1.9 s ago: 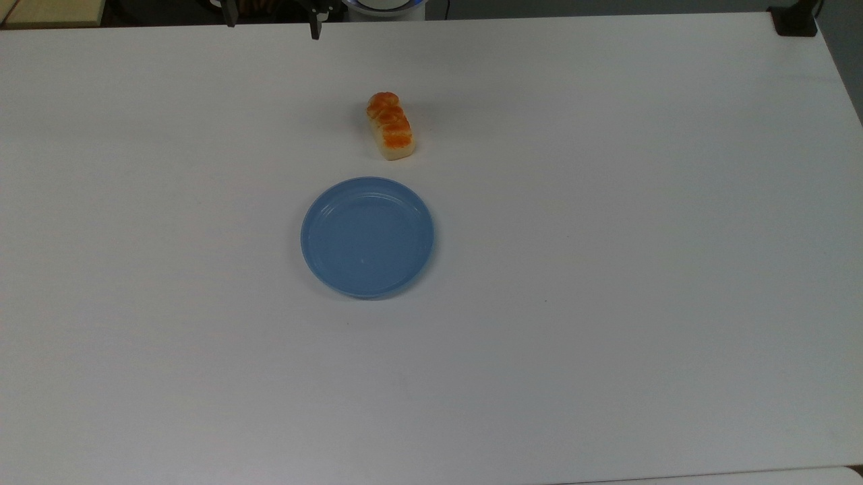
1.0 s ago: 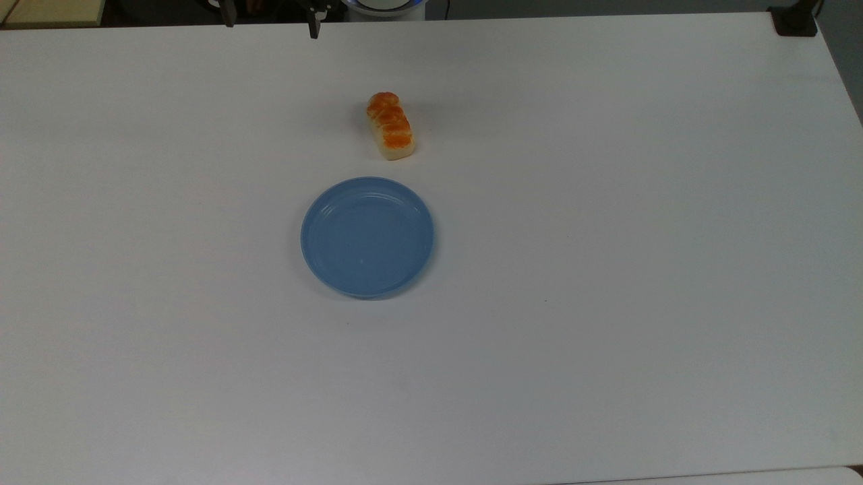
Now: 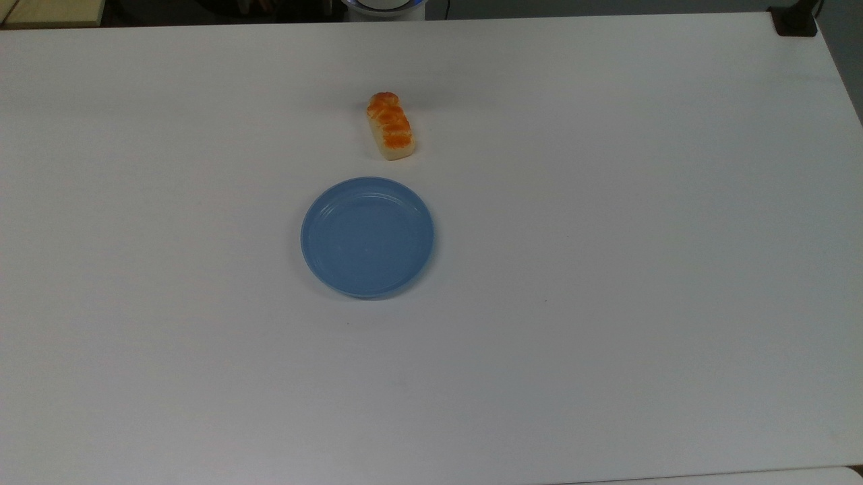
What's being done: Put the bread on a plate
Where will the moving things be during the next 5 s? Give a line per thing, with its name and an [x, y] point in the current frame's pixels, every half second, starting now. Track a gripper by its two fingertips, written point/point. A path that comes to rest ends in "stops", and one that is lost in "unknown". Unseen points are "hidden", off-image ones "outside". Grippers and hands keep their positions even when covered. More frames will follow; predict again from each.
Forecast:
golden bread roll: [391, 125] [391, 125] [391, 125] [391, 125] [391, 125] [391, 125] [391, 125] [392, 126] [394, 128] [391, 118] [374, 119]
black two-finger gripper: outside outside [343, 55]/[411, 37] [366, 86]/[429, 69] [367, 101]/[426, 84] [363, 115]/[419, 101] [362, 125]/[414, 113] [367, 131]/[408, 122] [379, 129]/[405, 123] [377, 116]/[401, 112] [360, 112]/[387, 112]

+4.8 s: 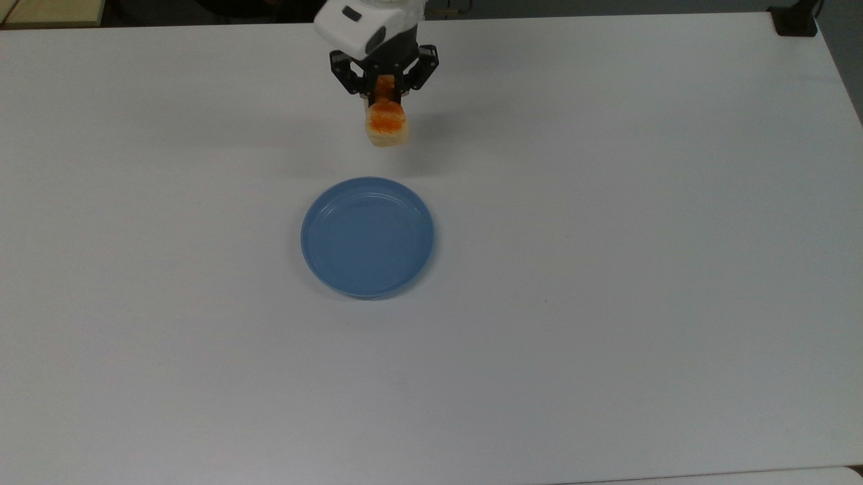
golden bread roll: [386, 109] [364, 132] [368, 181] [374, 208] [375, 226] [388, 238] stops
black two-finger gripper: [371, 105]/[398, 102] [351, 124]/[379, 125] [355, 172]/[382, 176] [361, 198]/[387, 202] [361, 217]/[390, 221] [347, 222]/[402, 231] [318, 189]/[390, 203] outside outside outside outside

